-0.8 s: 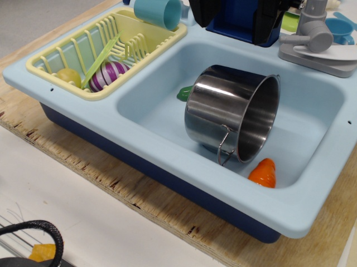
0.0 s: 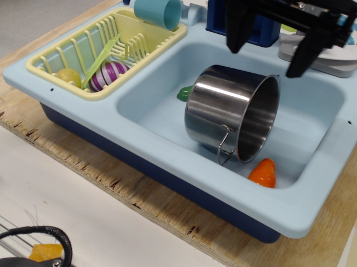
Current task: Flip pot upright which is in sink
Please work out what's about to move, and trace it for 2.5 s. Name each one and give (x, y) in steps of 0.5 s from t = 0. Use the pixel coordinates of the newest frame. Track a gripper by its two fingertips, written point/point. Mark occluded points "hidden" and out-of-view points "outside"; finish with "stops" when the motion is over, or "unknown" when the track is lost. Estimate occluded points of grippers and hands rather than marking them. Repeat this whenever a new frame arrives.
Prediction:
stainless steel pot: (232, 113) (232, 113) (232, 113) (232, 112) (233, 107) (261, 108)
black robot gripper: (234, 53)/(290, 77) (243, 71)/(293, 102) (238, 83)/(280, 117) (218, 78)/(250, 110) (206, 76)/(223, 91) (215, 86)/(226, 92)

